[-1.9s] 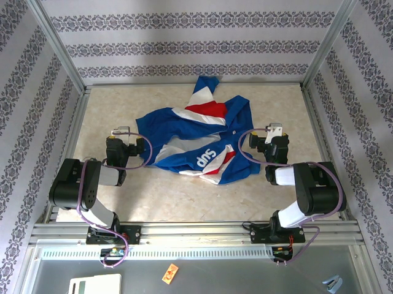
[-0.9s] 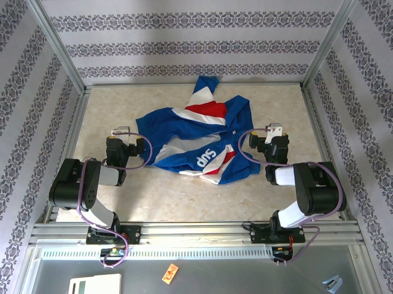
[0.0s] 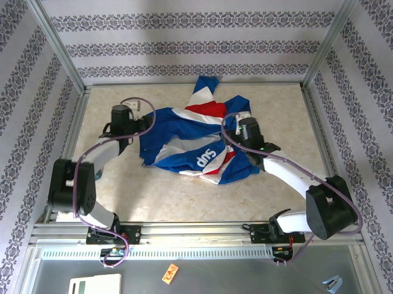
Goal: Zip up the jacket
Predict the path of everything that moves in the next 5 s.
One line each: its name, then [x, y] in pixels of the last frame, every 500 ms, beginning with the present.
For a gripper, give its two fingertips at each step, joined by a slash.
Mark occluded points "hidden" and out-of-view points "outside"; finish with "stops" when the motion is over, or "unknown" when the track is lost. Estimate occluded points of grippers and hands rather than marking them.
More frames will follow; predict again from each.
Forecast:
blue, white and red jacket: [199, 137] [197, 136] [192, 133] [186, 133] [185, 137] [187, 136] stops
robot's left gripper: [137, 118]/[149, 118] [155, 136]/[162, 135] [153, 154]/[159, 152] [182, 172]/[188, 170] [173, 173]/[179, 172] [191, 185]/[193, 185] [190, 178]/[190, 178] [171, 184]/[171, 184] stops
robot's right gripper: [227, 132]/[240, 131] [214, 164]/[218, 163] [212, 143]/[213, 143] [207, 128]/[211, 128] [221, 139]/[227, 139] [206, 163]/[213, 162] [220, 148]/[227, 148] [221, 164]/[232, 163] [226, 178]/[231, 178] [213, 163]/[213, 163] [190, 174]/[197, 171]

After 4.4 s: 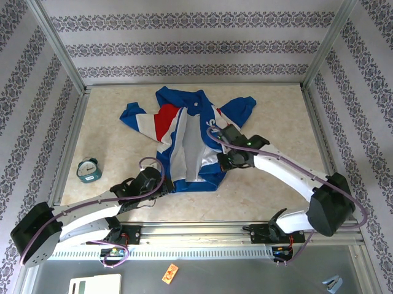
robot's left gripper: [172, 184]/[172, 184] [173, 184]/[173, 184] [177, 183]/[177, 183] [197, 177]/[199, 176] [194, 176]/[199, 174] [195, 178]/[204, 177] [196, 183]/[196, 183] [190, 182]/[190, 182] [193, 175]/[193, 175] [192, 174]/[192, 174] [183, 172]/[187, 171]
robot's right gripper: [224, 164]/[224, 164] [191, 178]/[198, 175] [196, 169]/[202, 169] [204, 168]/[210, 169] [202, 170]/[208, 171] [205, 170]/[210, 171] [206, 169]/[211, 170] [198, 167]/[203, 168] [193, 168]/[198, 170] [192, 170]/[194, 170] [194, 167]/[194, 167]

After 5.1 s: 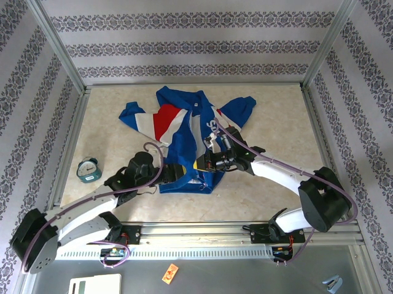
robot's left gripper: [181, 171]/[185, 170] [182, 172]/[185, 172] [189, 172]/[192, 171] [192, 174]/[195, 172] [190, 174]/[193, 173] [191, 173]/[193, 172] [190, 174]/[190, 174] [185, 174]/[185, 174] stops
robot's right gripper: [194, 167]/[194, 167] [195, 165]/[195, 165] [196, 165]/[196, 165] [195, 166]/[195, 166] [193, 165]/[193, 165] [191, 165]/[191, 165] [193, 163]/[197, 165] [210, 178]/[215, 180] [206, 183]/[212, 184] [206, 180]/[207, 180] [205, 172]/[205, 172]

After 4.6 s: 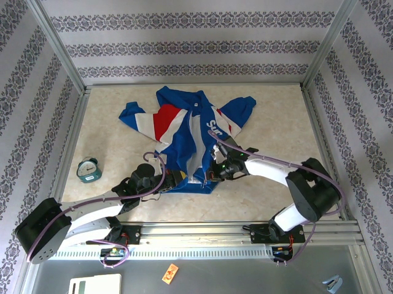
robot's left gripper: [184, 175]/[184, 175] [184, 171]/[184, 171] [188, 163]/[188, 163] [188, 159]/[188, 159] [187, 158]/[187, 158] [188, 155]/[188, 155] [187, 154]/[187, 154] [188, 155]/[188, 155] [189, 154]/[189, 154] [189, 157]/[189, 157] [187, 162]/[187, 162]
robot's right gripper: [207, 179]/[207, 179] [204, 171]/[205, 171] [199, 161]/[200, 161] [195, 157]/[195, 157] [195, 155]/[196, 155] [195, 155]/[195, 155] [195, 156]/[195, 156] [195, 155]/[195, 155] [195, 153]/[195, 153] [195, 152]/[195, 152] [194, 158]/[194, 158]

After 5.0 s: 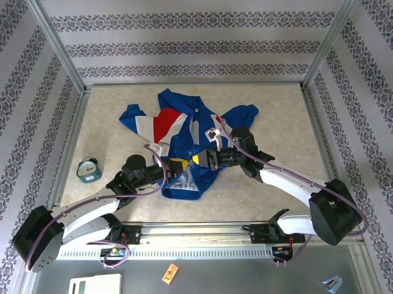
robot's left gripper: [187, 162]/[187, 162] [185, 170]/[185, 170] [169, 168]/[174, 169] [173, 171]/[177, 170] [176, 169]/[178, 169] [180, 168]/[180, 168] [183, 172]/[183, 172] [185, 175]/[185, 175] [186, 174]/[186, 174] [184, 178]/[184, 178] [184, 178]/[184, 178]
robot's right gripper: [194, 158]/[194, 158] [191, 162]/[191, 162] [185, 164]/[185, 164] [183, 164]/[183, 164] [183, 164]/[183, 164] [183, 164]/[183, 164] [185, 164]/[185, 164] [196, 162]/[201, 160] [196, 181]/[197, 179] [186, 183]/[187, 181] [184, 182]/[186, 179]

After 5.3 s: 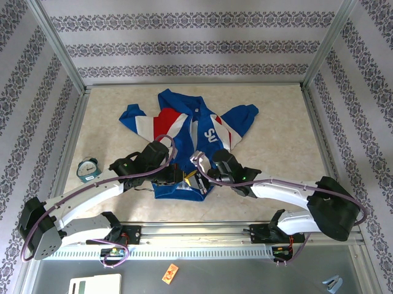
robot's left gripper: [183, 178]/[183, 178] [183, 179]/[183, 179] [184, 180]/[184, 180] [183, 180]/[183, 180] [181, 183]/[181, 183] [172, 184]/[180, 185] [175, 179]/[182, 178] [179, 175]/[182, 174] [181, 177]/[181, 177] [181, 177]/[181, 177] [178, 179]/[178, 179]
robot's right gripper: [186, 179]/[186, 179] [189, 178]/[189, 178] [189, 176]/[190, 176] [190, 174]/[190, 174] [192, 167]/[192, 167] [191, 169]/[191, 169] [187, 175]/[187, 174] [186, 176]/[186, 176] [187, 175]/[187, 175] [188, 166]/[188, 166] [192, 161]/[192, 161]

